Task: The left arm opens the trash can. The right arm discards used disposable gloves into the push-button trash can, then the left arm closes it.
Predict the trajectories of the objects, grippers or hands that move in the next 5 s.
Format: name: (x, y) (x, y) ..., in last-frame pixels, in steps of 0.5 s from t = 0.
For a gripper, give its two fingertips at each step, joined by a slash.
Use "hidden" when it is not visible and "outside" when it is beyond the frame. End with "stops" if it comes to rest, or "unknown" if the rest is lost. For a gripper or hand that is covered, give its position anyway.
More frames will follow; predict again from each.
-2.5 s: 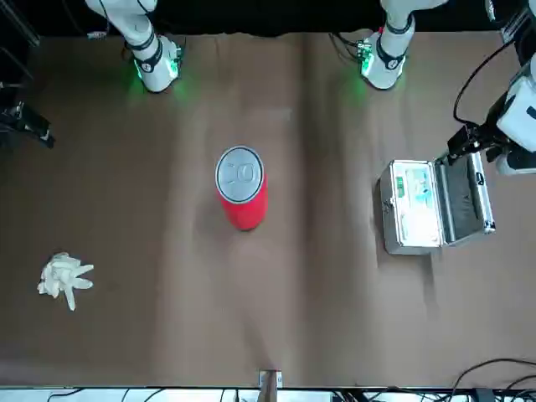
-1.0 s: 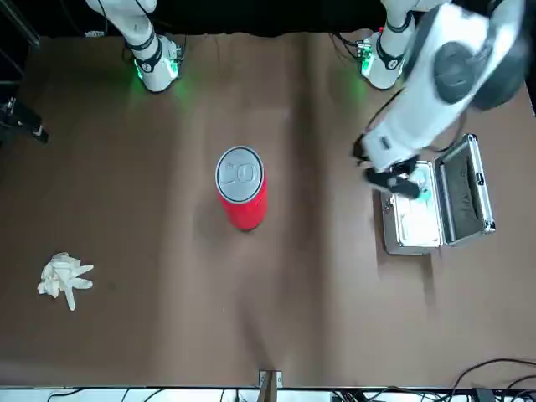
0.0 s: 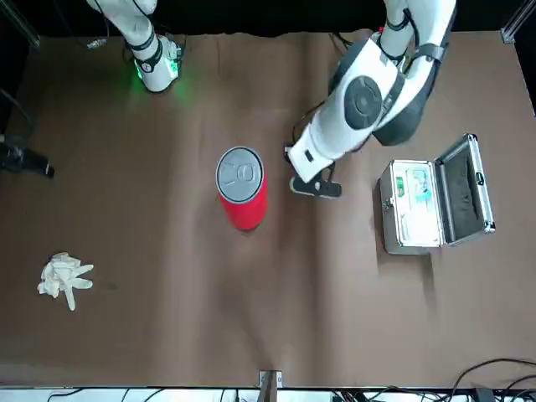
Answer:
left gripper: (51, 177)/(53, 172) (51, 231)/(53, 226) (54, 268)/(56, 263) (58, 284)/(61, 278) (64, 284)/(70, 274) (67, 285)/(73, 271) (70, 284)/(75, 273) (72, 280)/(74, 275) (69, 279)/(71, 274) (66, 278)/(69, 273) (64, 277)/(66, 272)
right gripper: (287, 159)/(290, 162) (248, 153)/(250, 156) (227, 158)/(229, 161) (220, 163)/(223, 166) (220, 163)/(222, 166) (221, 165)/(224, 169) stops

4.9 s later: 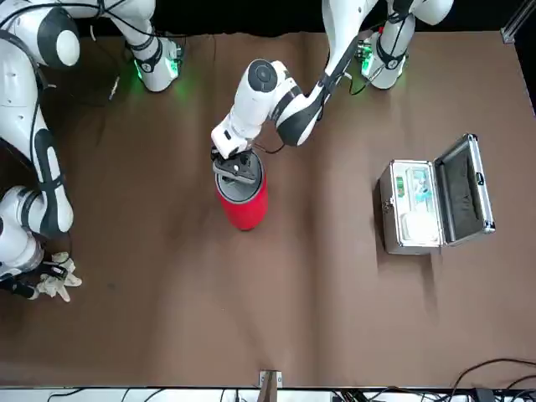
white disposable gloves: (58, 276) (57, 275) (65, 271) (68, 257) (79, 239) (111, 207) (165, 181) (201, 160) (212, 164) (224, 167) (232, 171)
left gripper: (64, 277)/(67, 272) (62, 276)/(64, 271) (69, 272)/(70, 268) (65, 260)/(66, 256) (72, 242)/(72, 237) (102, 208)/(103, 203) (160, 182)/(160, 176) (198, 162)/(198, 156) (209, 165)/(209, 159) (221, 167)/(220, 161) (229, 171)/(228, 165)
right gripper: (222, 168)/(224, 171) (222, 166)/(224, 170) (222, 159)/(224, 162) (232, 162)/(235, 166) (266, 166)/(268, 170) (334, 170)/(337, 175) (389, 167)/(392, 171) (435, 172)/(437, 176) (439, 174)/(442, 178) (443, 175)/(446, 180) (446, 177)/(449, 181)

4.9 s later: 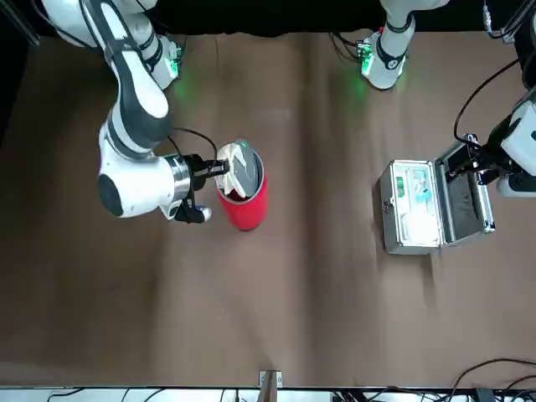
left gripper: (229, 169)/(228, 163) (230, 177)/(229, 171) (231, 184)/(231, 173) (232, 187)/(232, 172) (226, 183)/(226, 169) (191, 193)/(194, 180) (141, 205)/(144, 197) (92, 195)/(94, 188) (80, 181)/(82, 174) (71, 177)/(74, 170) (61, 175)/(65, 169)
right gripper: (446, 177)/(449, 181) (445, 177)/(448, 181) (445, 177)/(447, 181) (445, 177)/(447, 181) (445, 177)/(447, 181) (443, 177)/(446, 181) (438, 176)/(441, 180) (426, 174)/(429, 178) (418, 171)/(421, 175) (390, 160)/(393, 164) (355, 145)/(357, 150)

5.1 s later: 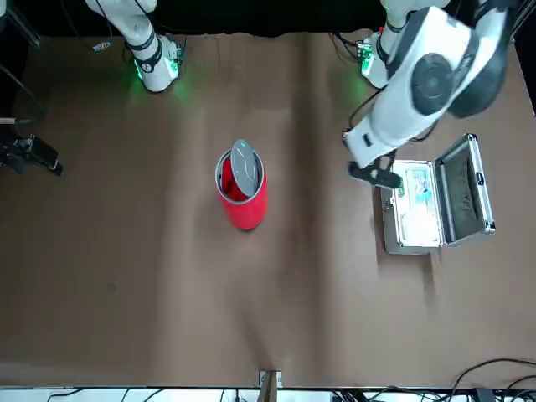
left gripper: (59, 175)/(62, 168) (63, 163)/(65, 157) (65, 154)/(67, 148) (62, 153)/(65, 147) (55, 158)/(58, 152) (52, 161)/(55, 156) stops
right gripper: (345, 142)/(348, 146) (314, 140)/(317, 144) (284, 142)/(287, 146) (259, 151)/(262, 155) (246, 154)/(249, 157) (234, 158)/(237, 161) (223, 162)/(226, 165) (222, 165)/(225, 168) (221, 168)/(224, 172) stops

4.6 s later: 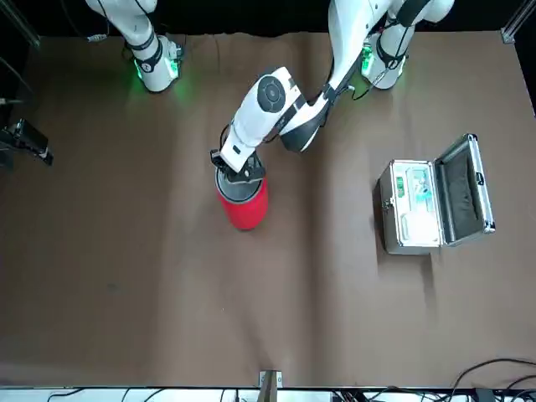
right gripper: (222, 170)/(225, 173) (222, 170)/(225, 173) (222, 170)/(225, 173) (223, 170)/(226, 174) (224, 171)/(228, 174) (226, 171)/(230, 174) (242, 173)/(246, 176) (301, 177)/(304, 180) (357, 188)/(361, 192) (392, 192)/(395, 196) (408, 188)/(411, 192)

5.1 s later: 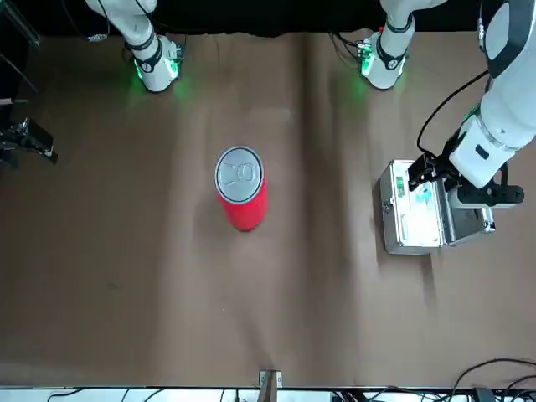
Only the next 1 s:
right gripper: (410, 188)/(413, 191) (414, 187)/(418, 190) (435, 188)/(439, 192)

